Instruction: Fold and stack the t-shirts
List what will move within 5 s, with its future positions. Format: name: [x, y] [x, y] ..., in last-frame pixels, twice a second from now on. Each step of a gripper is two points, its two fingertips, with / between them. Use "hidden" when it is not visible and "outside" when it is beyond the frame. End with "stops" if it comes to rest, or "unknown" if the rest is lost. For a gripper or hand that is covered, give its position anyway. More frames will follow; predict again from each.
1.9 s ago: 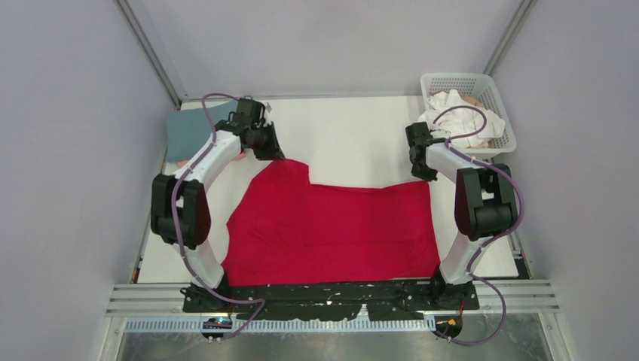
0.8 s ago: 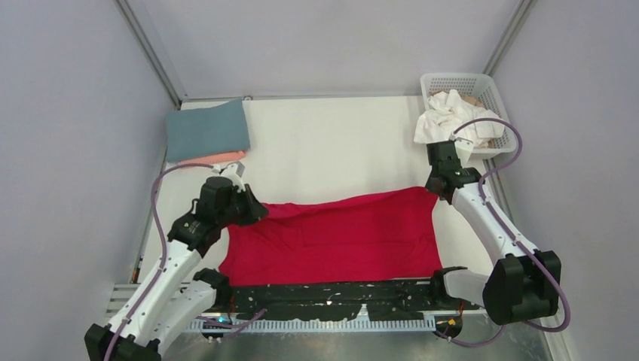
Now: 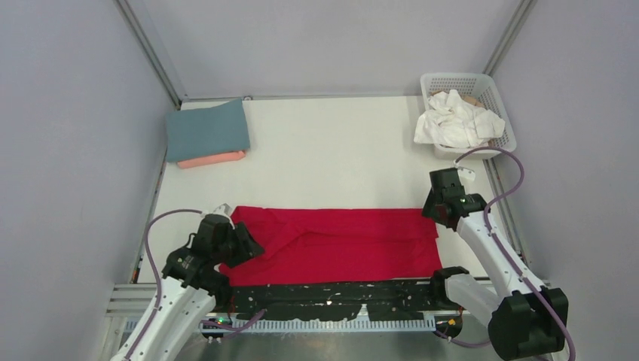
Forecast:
red t-shirt: [332, 245] [332, 245] [333, 240] [334, 217] [324, 205] [309, 197] [304, 190] [304, 189] [304, 189] [309, 194] [313, 198]
robot's left gripper: [251, 256]/[263, 250] [260, 234]/[284, 222] [284, 226]/[306, 211] [294, 163]/[314, 147] [307, 145]/[322, 129] [315, 126]/[322, 107] [320, 122]/[332, 106] [274, 154]/[297, 148] [261, 256]/[285, 246] [275, 281]/[298, 274] [294, 282]/[307, 279]
robot's right gripper: [432, 214]/[452, 222] [391, 201]/[415, 209] [383, 213]/[406, 222] [380, 209]/[402, 218] [347, 250]/[366, 252] [307, 258]/[325, 260] [309, 253]/[329, 249] [336, 252]/[355, 248] [333, 266]/[341, 264] [351, 268]/[352, 268] [360, 270]/[361, 270]

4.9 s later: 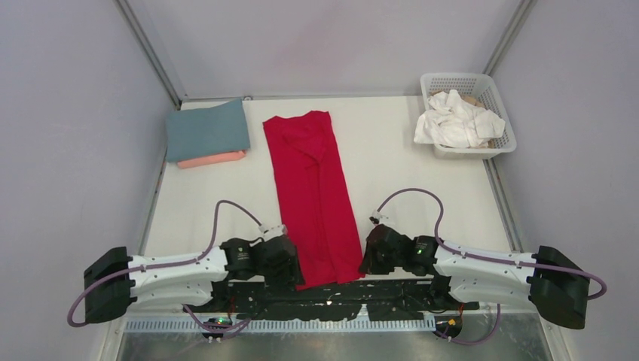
red t-shirt: [313, 197] [313, 199] [314, 196] [309, 177] stops
robot's left gripper: [288, 283]/[304, 280] [303, 286]/[304, 286] [303, 258]/[304, 257] [297, 197]/[297, 197] [287, 187]/[288, 186] [268, 200]/[289, 184] [248, 243]/[269, 225] [248, 249]/[269, 231] [258, 243]/[278, 225] [278, 233]/[289, 224] [288, 225]/[289, 224]
robot's right gripper: [360, 270]/[361, 270] [359, 272]/[361, 272] [356, 255]/[357, 254] [340, 181]/[341, 181] [334, 171]/[337, 171] [336, 175]/[358, 178] [303, 205]/[323, 199] [287, 174]/[307, 167] [307, 161]/[330, 154] [340, 206]/[361, 210] [343, 214]/[351, 216]

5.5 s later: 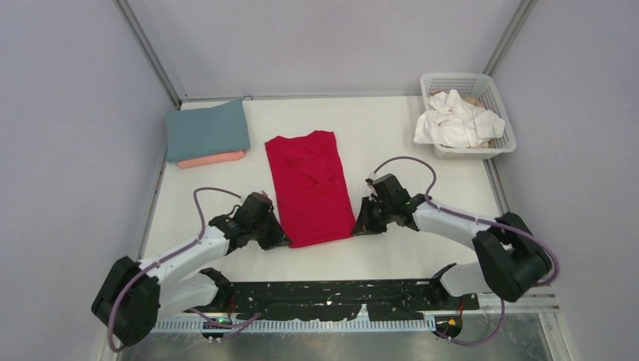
red t-shirt: [310, 188] [316, 199] [318, 199] [318, 193] [318, 191] [318, 191] [318, 189] [310, 175] [270, 133] [245, 113] [241, 100]
robot's left gripper: [289, 241]/[289, 240] [286, 246]/[287, 245] [278, 199]/[279, 198] [278, 173]/[279, 172] [269, 174]/[288, 159] [266, 190]/[287, 174] [288, 198]/[301, 189] [289, 168]/[290, 168] [254, 118]/[255, 118] [231, 97]/[232, 97] [222, 77]/[223, 77]
robot's right gripper: [353, 232]/[354, 232] [359, 231]/[360, 230] [349, 181]/[350, 181] [344, 160]/[345, 160] [331, 153]/[351, 160] [326, 173]/[343, 178] [345, 173]/[363, 178] [366, 168]/[385, 173] [371, 169]/[393, 173] [374, 178]/[397, 184] [374, 179]/[397, 185]

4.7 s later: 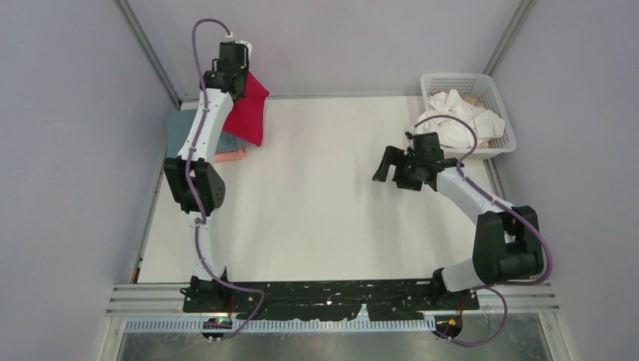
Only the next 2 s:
red t-shirt: [245, 109] [239, 94] [218, 115] [210, 122] [208, 123]
robot's left gripper: [229, 91]/[231, 91] [218, 78]/[219, 78] [199, 104]/[200, 104] [170, 119]/[198, 116] [189, 122]/[217, 110]
robot's right gripper: [374, 178]/[397, 185] [375, 179]/[398, 186] [379, 179]/[403, 186] [380, 177]/[404, 184] [388, 165]/[414, 171]

